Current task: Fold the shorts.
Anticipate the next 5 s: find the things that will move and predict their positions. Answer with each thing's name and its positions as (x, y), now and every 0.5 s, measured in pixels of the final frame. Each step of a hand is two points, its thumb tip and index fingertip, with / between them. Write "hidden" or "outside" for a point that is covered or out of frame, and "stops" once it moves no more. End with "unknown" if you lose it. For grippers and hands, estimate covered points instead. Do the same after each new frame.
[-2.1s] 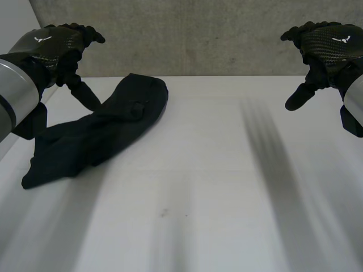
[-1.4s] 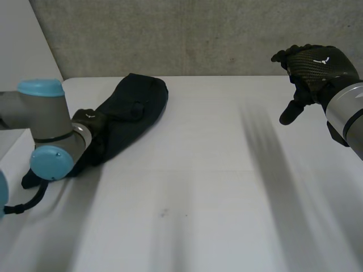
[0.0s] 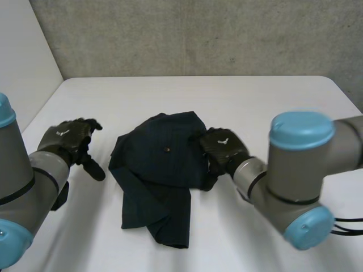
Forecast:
dark green shorts: (163, 171) (164, 170) (168, 128) (176, 110) (184, 153) (187, 156) (186, 154) (184, 151) (183, 147) (183, 144) (180, 154)
left robot hand: (102, 177)/(101, 128) (124, 193)/(121, 158) (126, 172)/(128, 156) (104, 75)/(109, 64) (115, 79)/(116, 42) (123, 166)/(128, 115) (125, 213)/(136, 167) (128, 198)/(139, 157) (132, 183)/(143, 149) (136, 167)/(147, 147) (132, 178)/(143, 159)
right robot hand: (205, 188)/(191, 138) (207, 164)/(198, 139) (213, 142)/(208, 117) (255, 80)/(248, 64) (250, 95)/(243, 59) (259, 160)/(244, 121) (264, 189)/(245, 161) (256, 177)/(243, 156) (252, 167)/(244, 151) (255, 163)/(248, 148) (249, 176)/(241, 159)

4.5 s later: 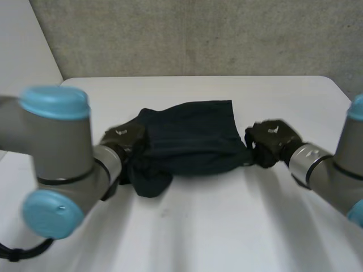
dark green shorts: (183, 144) (180, 154) (178, 163) (176, 168) (177, 171) (183, 178) (184, 150) (185, 122) (178, 158) (177, 180) (176, 181)
left robot hand: (136, 167)/(147, 147) (132, 178)/(143, 159) (127, 189)/(139, 171) (120, 200)/(132, 183) (115, 202)/(128, 184) (122, 190)/(136, 174) (128, 172)/(138, 156) (134, 154)/(141, 138) (111, 193)/(124, 173) (106, 162)/(120, 135) (121, 163)/(131, 148)
right robot hand: (255, 163)/(248, 148) (249, 176)/(241, 159) (243, 189)/(233, 169) (240, 196)/(229, 175) (245, 192)/(234, 173) (255, 184)/(241, 169) (246, 166)/(235, 150) (237, 147)/(228, 130) (254, 195)/(239, 179) (266, 214)/(249, 193) (266, 217)/(248, 194)

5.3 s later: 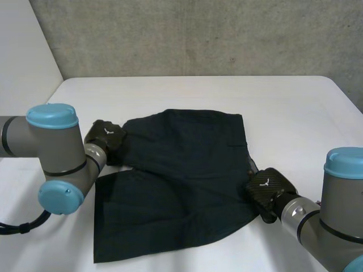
dark green shorts: (175, 184) (175, 184) (175, 182) (175, 181) (187, 176) (190, 139) (195, 54) (199, 76) (203, 127) (206, 167) (205, 162)
left robot hand: (118, 162)/(126, 146) (105, 197)/(120, 166) (108, 224)/(123, 197) (112, 251)/(125, 228) (97, 231)/(115, 204) (107, 129)/(120, 110) (93, 65)/(100, 44) (104, 81)/(111, 58) (123, 112)/(132, 91) (138, 141)/(149, 117) (136, 162)/(146, 123)
right robot hand: (265, 218)/(248, 196) (262, 216)/(246, 192) (261, 212)/(246, 189) (259, 209)/(246, 186) (281, 208)/(261, 185) (274, 123)/(261, 105) (267, 74)/(257, 51) (268, 98)/(258, 77) (270, 138)/(260, 119) (272, 173)/(263, 155) (275, 193)/(268, 163)

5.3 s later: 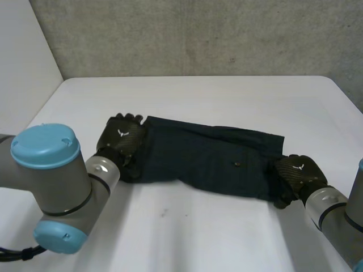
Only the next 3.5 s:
dark green shorts: (204, 159) (204, 159) (204, 159) (219, 162) (207, 165) (192, 168) (192, 170) (192, 171)
left robot hand: (135, 175)/(145, 127) (131, 175)/(146, 121) (131, 179)/(145, 125) (129, 177)/(144, 123) (121, 160)/(134, 103) (150, 149)/(166, 95) (167, 174)/(180, 124) (117, 135)/(125, 75)
right robot hand: (277, 205)/(271, 167) (290, 196)/(285, 161) (281, 199)/(273, 169) (298, 179)/(290, 158) (226, 184)/(206, 162) (201, 168)/(182, 130) (220, 170)/(211, 126) (267, 127)/(265, 70)

